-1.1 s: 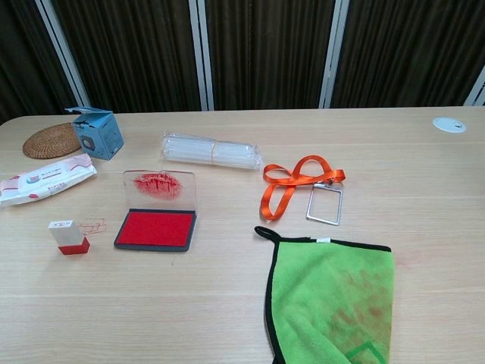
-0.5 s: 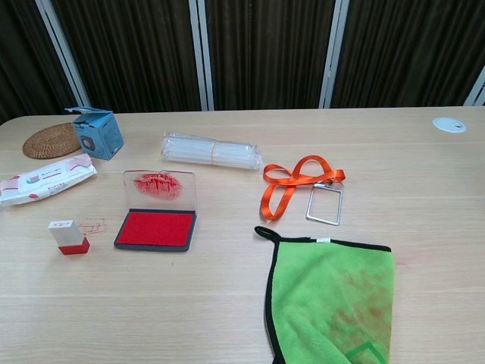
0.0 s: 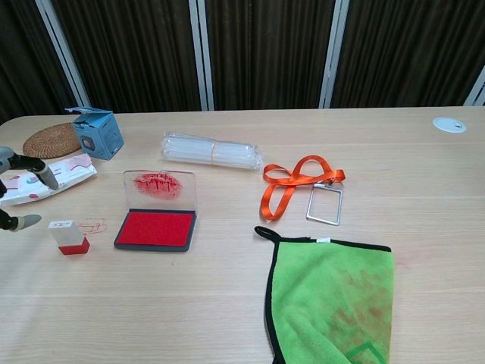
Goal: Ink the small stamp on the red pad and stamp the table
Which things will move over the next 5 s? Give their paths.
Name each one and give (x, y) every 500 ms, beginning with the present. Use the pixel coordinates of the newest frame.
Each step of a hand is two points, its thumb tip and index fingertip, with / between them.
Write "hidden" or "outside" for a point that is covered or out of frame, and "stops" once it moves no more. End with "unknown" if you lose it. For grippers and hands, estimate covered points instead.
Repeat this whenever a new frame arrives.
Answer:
small white stamp with red base: (69, 237) (69, 237) (69, 237) (70, 237) (70, 239) (76, 228) (108, 216) (136, 215) (145, 220) (150, 224) (142, 213)
left robot hand: (40, 218)/(56, 187) (67, 225)/(76, 207) (66, 231)/(74, 212) (67, 232)/(70, 218) (67, 233)/(68, 222) (74, 222)/(72, 211) (108, 207)/(107, 197) (137, 208)/(139, 197) (147, 215)/(148, 204) (153, 221)/(153, 210) (145, 208)/(145, 196)

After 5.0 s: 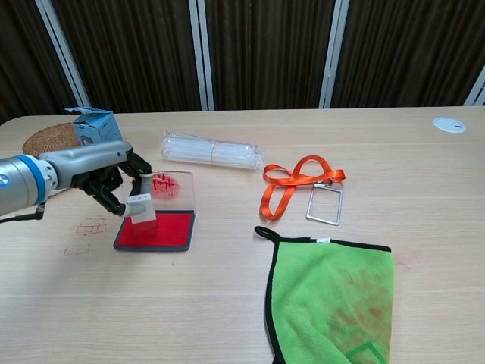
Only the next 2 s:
small white stamp with red base: (142, 213) (90, 210) (87, 225) (86, 230) (85, 229)
left robot hand: (145, 208)/(145, 196) (91, 204)/(91, 193) (87, 220)/(87, 209) (70, 213)/(75, 191) (42, 192)/(56, 152)

